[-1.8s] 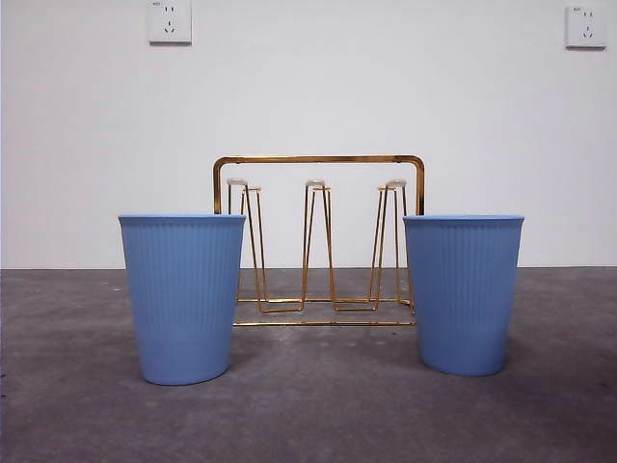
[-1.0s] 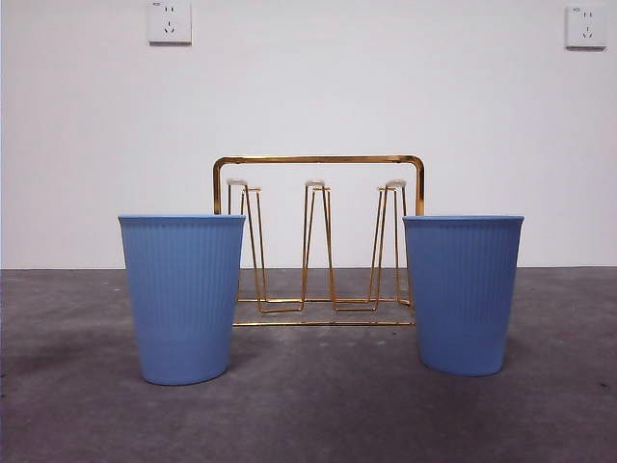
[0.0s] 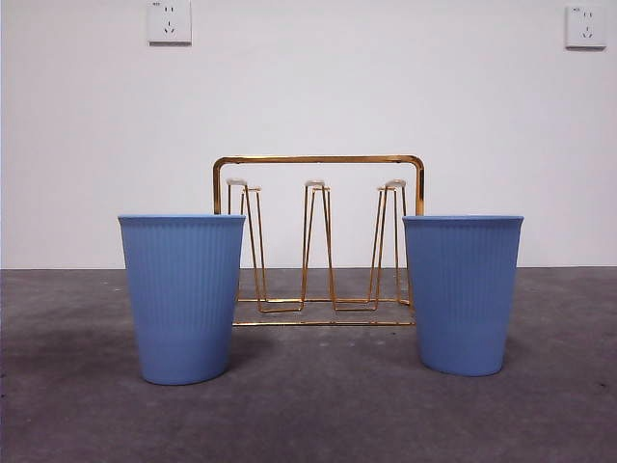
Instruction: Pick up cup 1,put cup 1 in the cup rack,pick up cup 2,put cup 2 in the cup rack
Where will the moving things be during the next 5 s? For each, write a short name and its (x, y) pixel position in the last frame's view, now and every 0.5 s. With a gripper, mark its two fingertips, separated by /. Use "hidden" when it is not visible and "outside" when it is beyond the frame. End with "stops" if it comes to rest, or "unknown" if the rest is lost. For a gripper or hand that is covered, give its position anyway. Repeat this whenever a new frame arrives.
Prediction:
blue ribbed cup: (464, 292) (464, 292) (464, 292) (464, 292) (455, 284) (444, 231) (428, 31) hidden hidden hidden hidden
right gripper: outside outside (460, 185)/(553, 216) (443, 216)/(536, 240) (469, 237)/(515, 250) (486, 212)/(492, 217) (461, 34)/(467, 40) outside outside outside outside

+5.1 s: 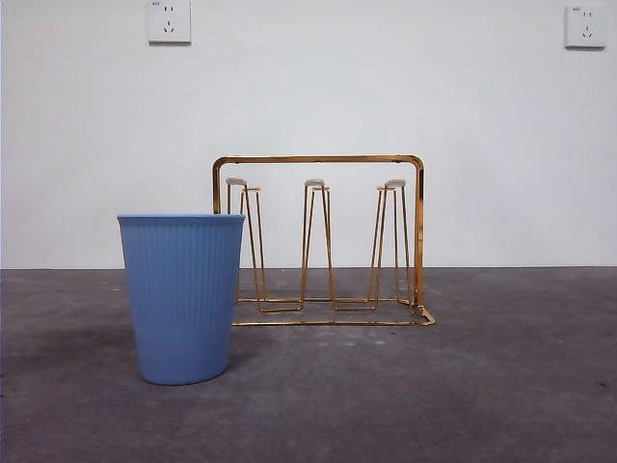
blue ribbed cup: hidden hidden hidden hidden hidden hidden hidden (391, 77) (386, 114) (384, 184) (404, 218)
left gripper: outside outside outside outside outside outside outside (354, 84)/(406, 47) (349, 120)/(401, 90) (348, 184)/(401, 164) (367, 215)/(420, 201)

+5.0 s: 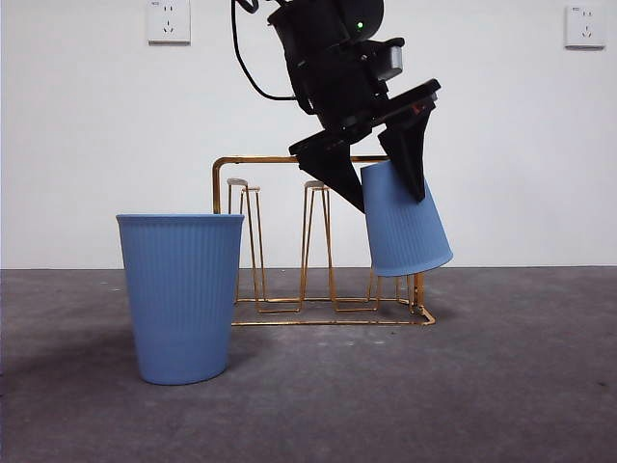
blue ribbed cup: (405, 219) (402, 223) (397, 229) stops
blue ribbed cup: (182, 296) (182, 296) (182, 296) (182, 296) (182, 296) (182, 296) (182, 296) (182, 287) (180, 223) hidden hidden
left gripper: (368, 216)/(421, 203) (368, 219)/(420, 207) (359, 164)/(422, 143) (354, 130)/(423, 104) outside outside outside outside outside outside outside
right gripper: outside outside outside outside outside (289, 0)/(328, 14) (225, 118)/(275, 137) (206, 221)/(255, 233) (226, 198)/(243, 204) outside outside

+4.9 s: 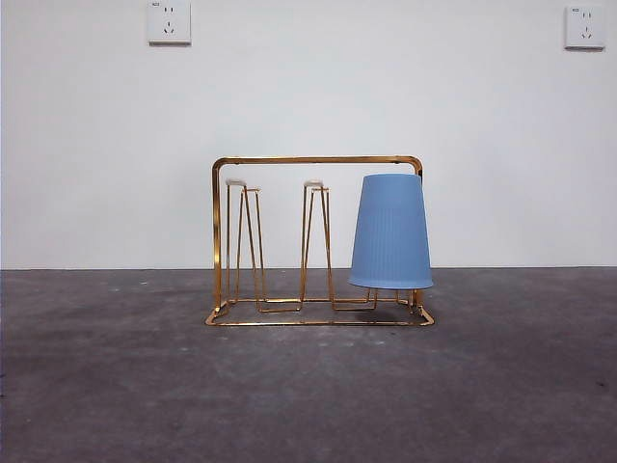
blue ribbed cup: hidden hidden hidden hidden hidden hidden hidden hidden hidden (202, 5) (213, 77)

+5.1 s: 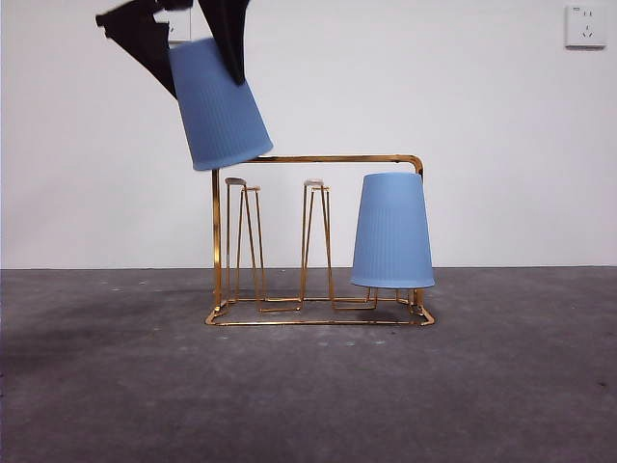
blue ribbed cup: (218, 104) (230, 169) (241, 213) (247, 229) (243, 231) (228, 231) stops
left gripper: (182, 102)/(241, 85) (194, 163)/(253, 150) (208, 208)/(264, 196) (214, 224)/(270, 212) (212, 220)/(270, 207) (204, 184)/(277, 168) outside outside outside outside outside

